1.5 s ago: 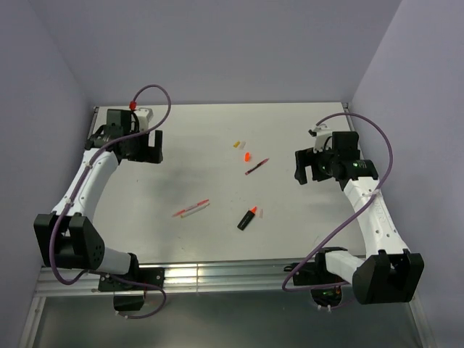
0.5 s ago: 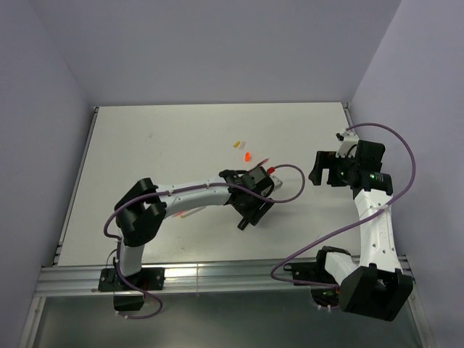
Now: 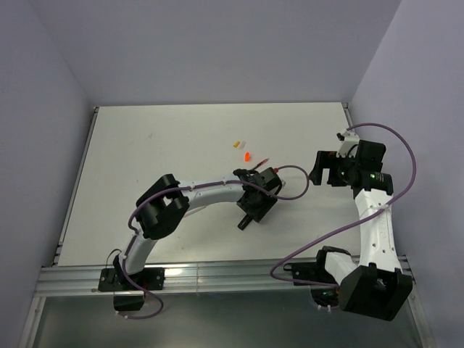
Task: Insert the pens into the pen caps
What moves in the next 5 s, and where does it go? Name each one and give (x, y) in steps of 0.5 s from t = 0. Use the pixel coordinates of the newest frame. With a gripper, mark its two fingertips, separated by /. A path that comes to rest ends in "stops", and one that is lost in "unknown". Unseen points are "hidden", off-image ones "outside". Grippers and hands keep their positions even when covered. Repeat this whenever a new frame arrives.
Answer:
black highlighter with orange tip: (247, 218) (248, 185) (249, 151) (250, 113) (254, 109) (262, 113) (279, 123) (297, 133) (309, 143) (306, 149) (304, 149)
robot's left gripper: (248, 212)/(258, 220) (248, 211)/(252, 215) (249, 159)/(255, 161) (246, 102)/(253, 101) (253, 108)/(259, 106) (256, 112)/(262, 110) (257, 113)/(263, 111) (232, 102)/(249, 100) (231, 125)/(246, 129) (241, 147)/(250, 151) (244, 156)/(251, 159)
robot's right gripper: (310, 176)/(334, 176) (310, 176)/(334, 177) (305, 167)/(327, 164) (283, 148)/(299, 146) (252, 132)/(266, 131) (249, 126)/(257, 125) (250, 128)/(252, 128) (266, 141)/(268, 141) (301, 154)/(304, 154) (299, 160)/(301, 161) (296, 162)/(299, 162)

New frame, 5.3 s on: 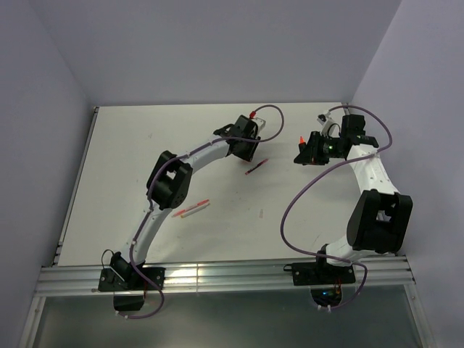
black highlighter with orange tip: (303, 149) (298, 149) (272, 148) (248, 159) (247, 163) (246, 167) (245, 169) (246, 168) (245, 163) (243, 156) (240, 150)
orange highlighter cap: hidden (242, 150) (221, 124) (217, 140) (224, 148) (230, 152) (233, 152) (237, 156) (238, 153) (236, 145) (234, 138)
robot's left gripper: (245, 156)/(251, 158) (248, 157)/(250, 157) (221, 114)/(222, 115) (222, 137)/(221, 138) (235, 151)/(235, 151) (235, 148)/(235, 149) (239, 151)/(239, 151) (243, 158)/(243, 158) (245, 152)/(245, 153) (240, 147)/(239, 151) (223, 125)/(223, 134)
robot's right gripper: (295, 161)/(297, 161) (294, 160)/(296, 160) (263, 162)/(264, 161) (243, 176)/(243, 174) (241, 179)/(242, 178) (241, 184)/(242, 183) (241, 186)/(242, 184) (242, 185)/(242, 184) (241, 180)/(242, 179) (238, 172)/(238, 170) (235, 166)/(236, 164)

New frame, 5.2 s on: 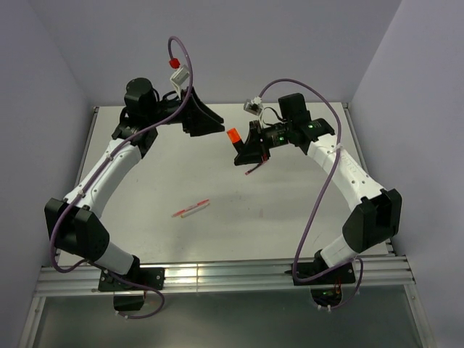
black highlighter with orange tip: (239, 146) (239, 146) (239, 146) (237, 145) (235, 146) (234, 147) (232, 149) (231, 150) (231, 147) (232, 141) (230, 127)
orange highlighter cap: (233, 135) (233, 136) (233, 135) (231, 133) (231, 133) (230, 134) (229, 136) (229, 137) (229, 135) (230, 129) (228, 114)
robot's left gripper: (223, 120)/(224, 127) (236, 124)/(238, 129) (238, 125)/(239, 127) (237, 124)/(237, 125) (236, 127)/(236, 128) (237, 128)/(238, 129) (237, 129)/(237, 130) (236, 131)/(236, 132) (234, 132)/(234, 133) (223, 122)/(224, 124) (224, 126)/(225, 129)
robot's right gripper: (234, 163)/(234, 161) (233, 161)/(233, 160) (233, 161)/(233, 159) (232, 159)/(232, 157) (231, 161)/(230, 159) (227, 160)/(228, 159) (226, 163)/(226, 162) (226, 164)/(225, 162) (227, 165)/(227, 163) (225, 158)/(225, 156) (219, 141)/(219, 139)

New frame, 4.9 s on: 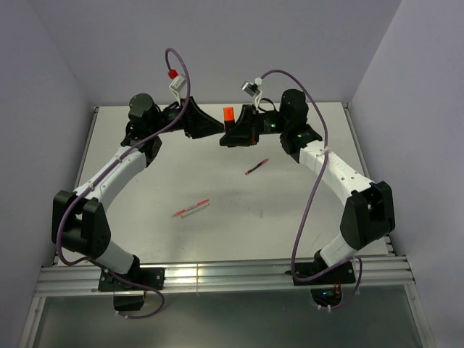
black highlighter with orange tip: (230, 127) (230, 127) (230, 127) (230, 127) (208, 139) (155, 159) hidden hidden hidden hidden hidden
orange highlighter cap: (228, 114) (228, 115) (229, 115) (230, 115) (201, 127) (154, 147) hidden hidden hidden hidden hidden
robot's left gripper: (223, 125)/(224, 128) (226, 124)/(227, 127) (230, 127)/(231, 128) (231, 127)/(231, 127) (207, 137)/(208, 137) (149, 162)/(151, 162) (122, 138)/(124, 140) (138, 130)/(140, 132) (151, 126)/(152, 129) (152, 128)/(154, 130) (154, 133)/(155, 135)
robot's right gripper: (220, 142)/(219, 140) (219, 143)/(219, 142) (218, 143)/(218, 142) (219, 143)/(219, 142) (224, 151)/(225, 146) (244, 159)/(254, 153) (248, 163)/(260, 155) (253, 161)/(267, 153) (260, 160)/(274, 152) stops

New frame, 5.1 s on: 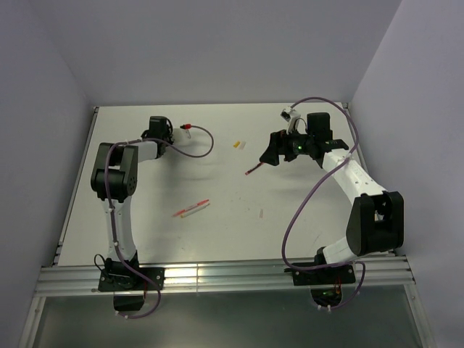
thin red and black pen: (257, 166) (257, 166) (257, 166) (257, 166) (257, 166) (257, 166) (257, 166) (254, 168) (244, 174) (230, 178) (226, 177)
robot's left gripper: (153, 136)/(154, 137) (153, 137)/(154, 141) (155, 137)/(158, 146) (161, 122)/(170, 131) (197, 164)/(204, 171) (236, 165)/(243, 172) (244, 166)/(251, 174) (250, 168)/(252, 170) (242, 175)/(243, 176) (220, 182)/(222, 184) (221, 176)/(225, 180)
robot's right gripper: (260, 159)/(275, 152) (261, 159)/(276, 152) (262, 156)/(277, 149) (267, 156)/(283, 151) (274, 170)/(292, 165) (290, 169)/(306, 170) (297, 170)/(313, 173) stops

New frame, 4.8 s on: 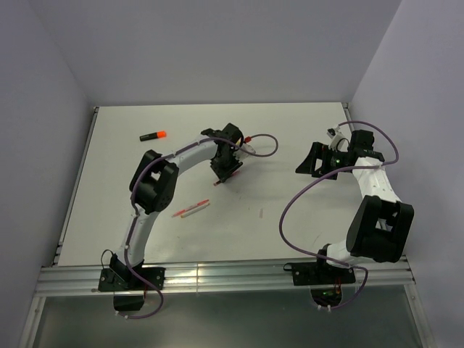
thin red and black pen: (227, 178) (226, 173) (231, 160) (239, 120) (244, 121) (251, 121) (253, 121) (273, 128) (294, 135) (299, 136) (299, 135)
robot's left gripper: (220, 178)/(223, 182) (224, 179)/(224, 180) (226, 161)/(226, 161) (241, 124)/(241, 124) (245, 126)/(245, 126) (252, 127)/(252, 127) (254, 127)/(254, 127) (243, 125)/(250, 125) (236, 126)/(244, 128) (238, 143)/(245, 146) (238, 144)/(245, 147)
robot's right gripper: (296, 170)/(312, 175) (297, 168)/(312, 172) (293, 150)/(307, 153) (254, 145)/(263, 140) (244, 147)/(252, 144) (243, 142)/(247, 141) (244, 142)/(245, 142) (257, 148)/(258, 148) (284, 155)/(286, 155) (290, 155)/(291, 155) (290, 153)/(291, 153)

